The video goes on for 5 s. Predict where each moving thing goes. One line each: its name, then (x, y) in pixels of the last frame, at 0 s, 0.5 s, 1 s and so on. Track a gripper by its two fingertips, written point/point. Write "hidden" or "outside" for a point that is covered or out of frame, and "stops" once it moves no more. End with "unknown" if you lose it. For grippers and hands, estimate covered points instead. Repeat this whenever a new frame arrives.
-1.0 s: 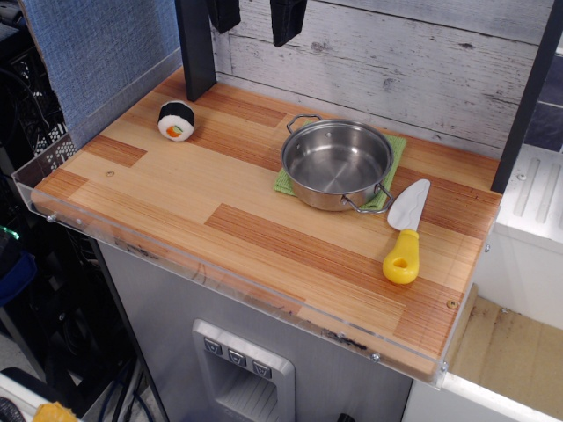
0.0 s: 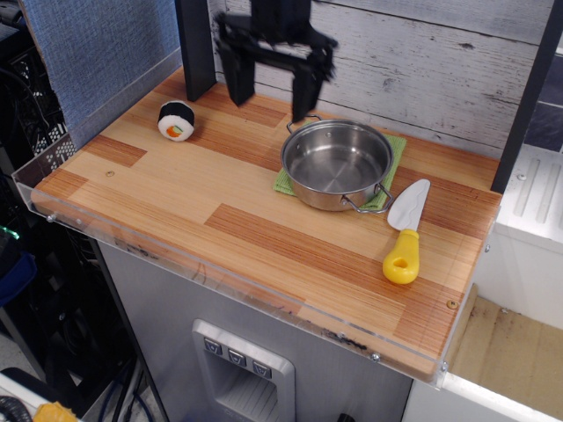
silver metal pot: (337, 164) (337, 164) (323, 154) (332, 162) (337, 167) (345, 159) (354, 150) (262, 150) (171, 150) (173, 174) (178, 182)
black robot gripper: (241, 103)/(300, 120) (269, 143)/(329, 160) (267, 162)/(322, 173) (262, 161)/(306, 173) (270, 164)/(292, 173) (280, 147)/(296, 153) (290, 129)/(299, 133) (203, 129)/(212, 132) (115, 128)/(125, 132) (120, 159)/(129, 163) (117, 165)/(140, 170)

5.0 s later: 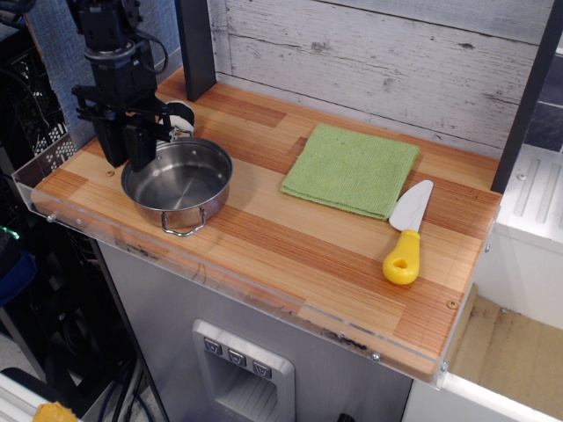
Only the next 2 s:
black robot gripper: (117, 165)/(140, 170) (81, 80)/(132, 96) (103, 58)/(159, 76) (105, 65)/(156, 80) (106, 66)/(155, 81)

